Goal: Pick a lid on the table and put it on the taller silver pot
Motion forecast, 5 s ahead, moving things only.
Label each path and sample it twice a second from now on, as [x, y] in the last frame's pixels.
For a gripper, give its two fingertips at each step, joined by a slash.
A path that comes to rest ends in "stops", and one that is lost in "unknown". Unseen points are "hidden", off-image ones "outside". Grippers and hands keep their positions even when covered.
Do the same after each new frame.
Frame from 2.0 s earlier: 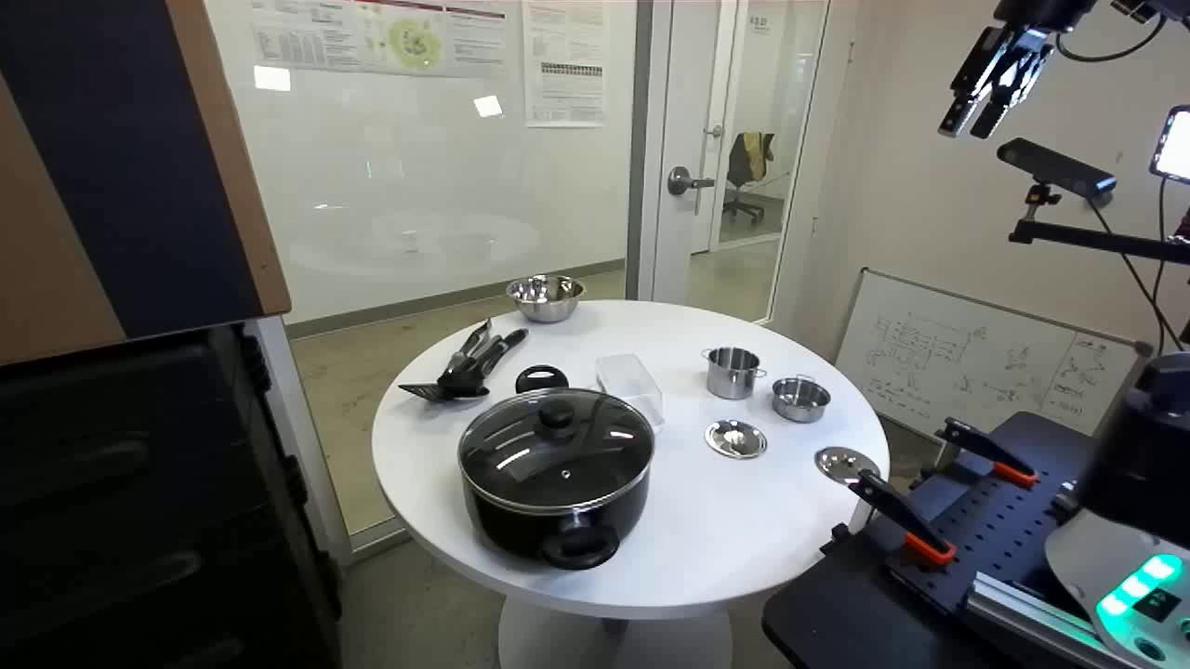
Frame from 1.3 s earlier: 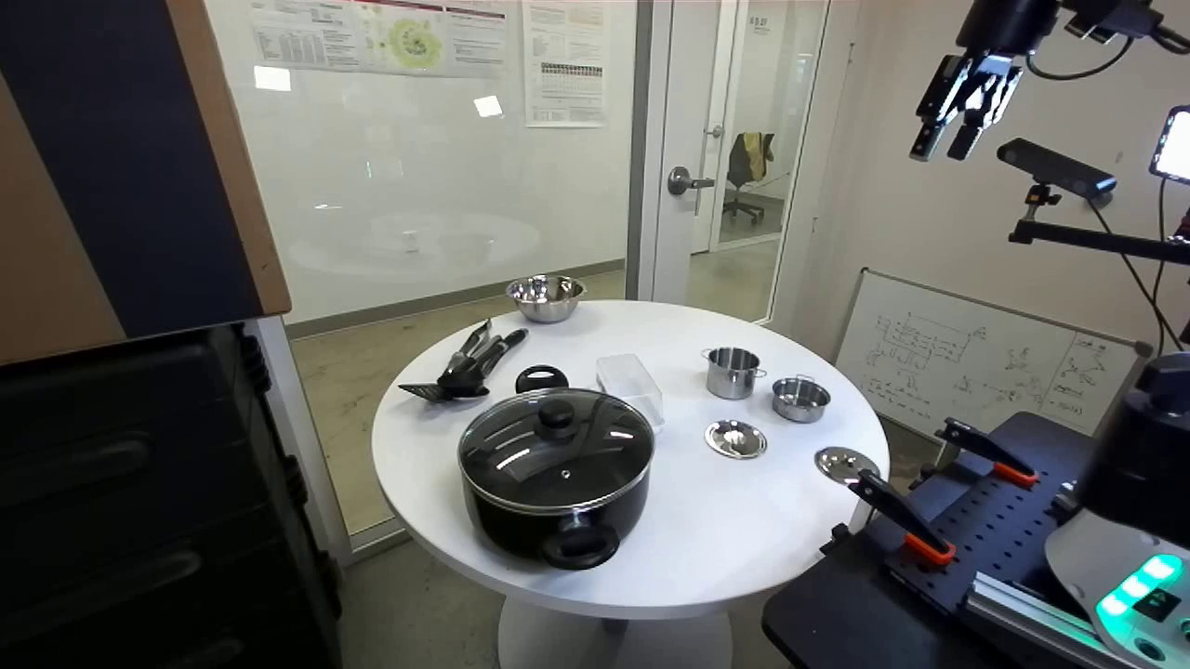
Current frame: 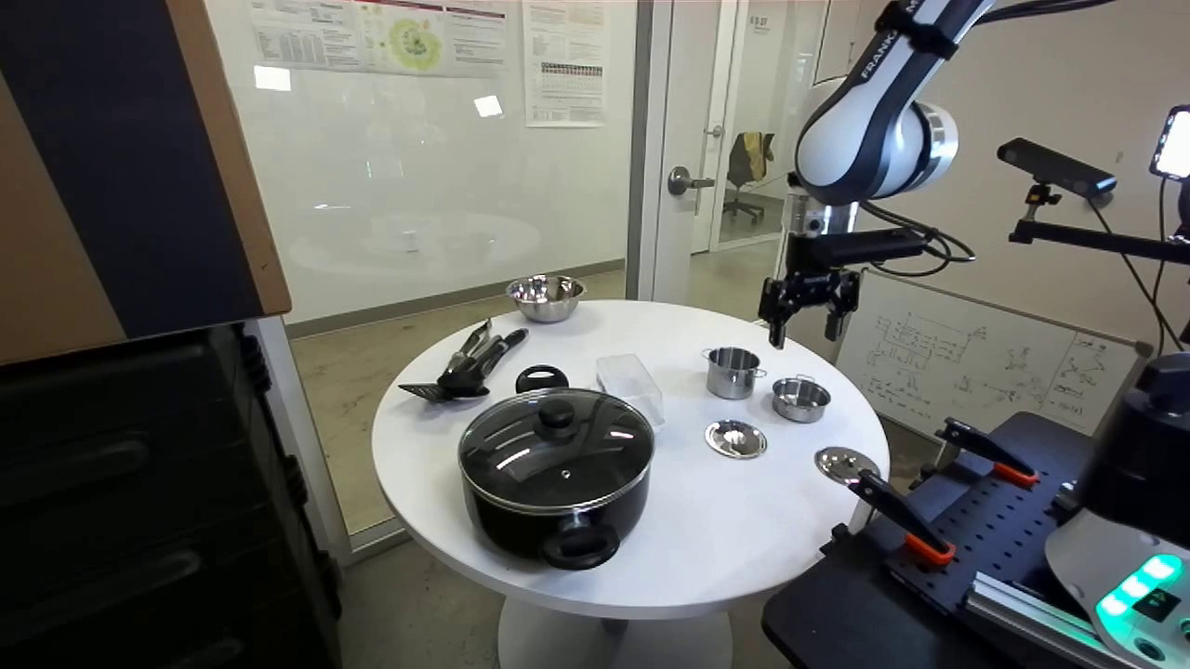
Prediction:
small silver lid: [736, 439] [736, 439] [736, 439] [736, 439] [736, 439] [736, 439] [736, 439] [736, 439] [731, 431] [724, 422] [719, 406]
gripper: [828, 338]/[778, 347] [794, 363]/[745, 374] [792, 368]/[744, 380] [783, 400]/[735, 414] [774, 404]/[726, 417] [773, 414]/[726, 426] [763, 422]/[716, 434] [753, 428]/[714, 437] [735, 433]/[723, 435] [728, 432]/[727, 432] [714, 398]/[714, 398]

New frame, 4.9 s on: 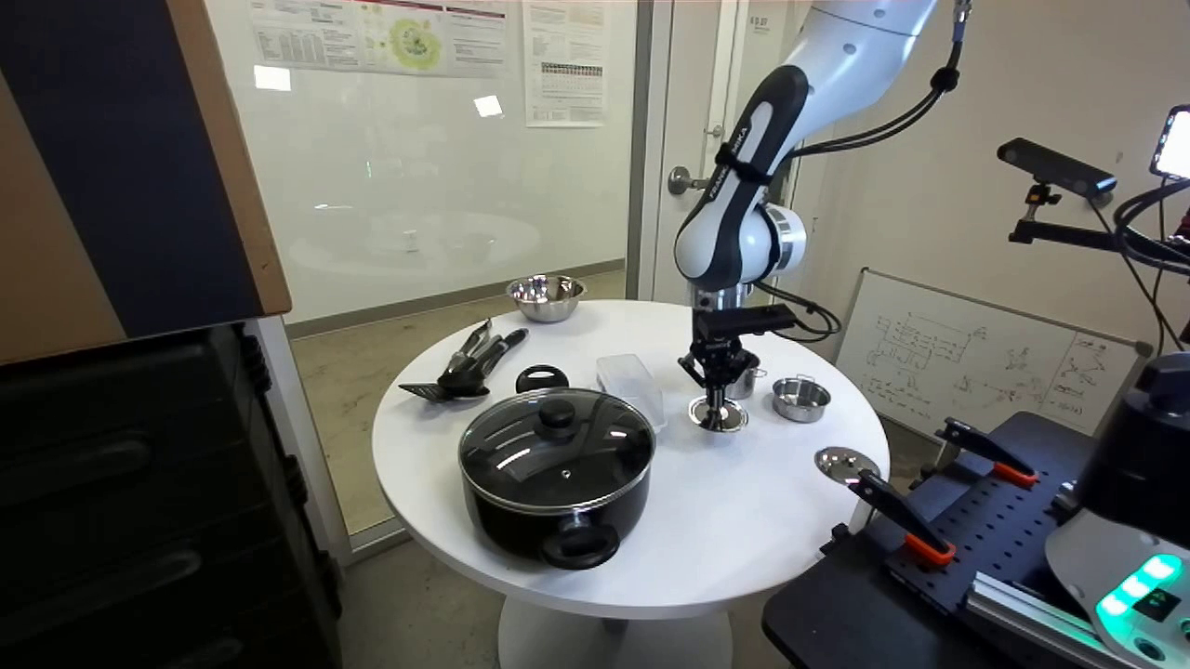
small silver lid: [718, 414] [731, 358] [752, 349] [740, 348] [730, 351] [726, 353] [723, 353] [723, 353] [729, 356] [734, 358] [738, 361]
gripper: [716, 407]/[715, 407] [728, 353]/[727, 353] [755, 343]/[754, 343] [742, 341]/[741, 341] [732, 348]/[731, 348] [728, 351]/[727, 351] [726, 352]/[726, 352] [727, 352]/[726, 352] [732, 353]/[731, 353] stops

